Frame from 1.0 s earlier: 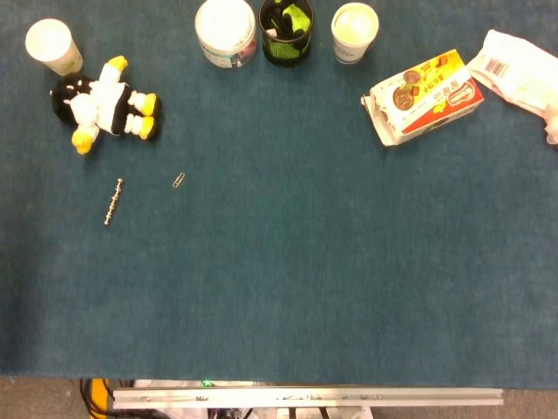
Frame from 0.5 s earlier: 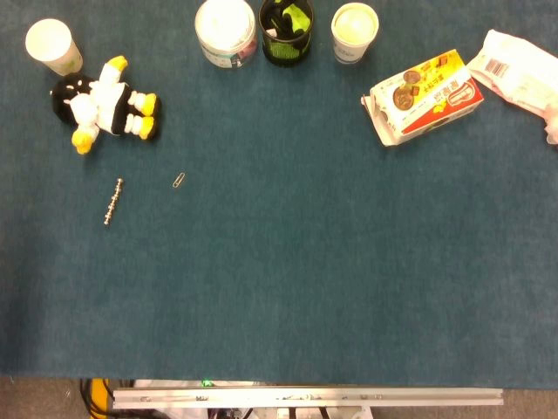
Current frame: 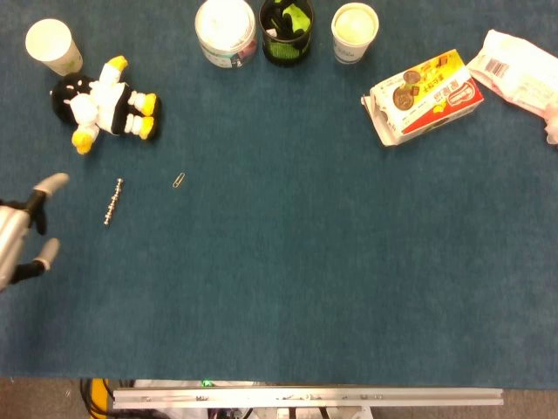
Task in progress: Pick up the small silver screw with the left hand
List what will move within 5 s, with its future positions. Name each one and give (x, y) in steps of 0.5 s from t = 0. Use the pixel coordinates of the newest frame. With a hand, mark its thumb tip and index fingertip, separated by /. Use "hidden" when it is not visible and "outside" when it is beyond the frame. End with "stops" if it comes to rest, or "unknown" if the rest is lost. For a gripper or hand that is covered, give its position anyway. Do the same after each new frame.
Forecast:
small silver screw: (113, 202) (113, 202) (113, 202) (112, 201) (109, 195) (105, 184) (103, 180) (103, 180) (103, 180) (103, 185) (103, 186)
left robot hand: (55, 242)/(65, 178) (99, 230)/(127, 197) (101, 231)/(129, 204) (91, 243)/(116, 215) (83, 236)/(105, 209) (74, 219)/(92, 190) (74, 204)/(89, 175) (94, 190)/(105, 162) (104, 190)/(113, 164) (111, 200)/(119, 175) (105, 194)/(113, 172)

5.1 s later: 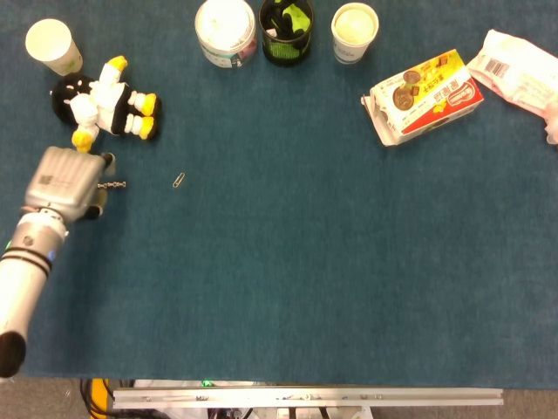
small silver screw: (103, 186) (103, 186) (103, 186) (103, 186) (103, 186) (103, 186) (102, 185) (101, 185) (101, 185) (104, 184) (117, 182)
left robot hand: (103, 192)/(112, 170) (101, 197)/(105, 172) (96, 195)/(96, 173) (94, 195)/(93, 176) (95, 196)/(93, 179) (93, 194)/(90, 181) (92, 192)/(88, 181) (90, 190)/(87, 181) (90, 190)/(87, 181) (90, 188)/(88, 179) (103, 185)/(103, 176)

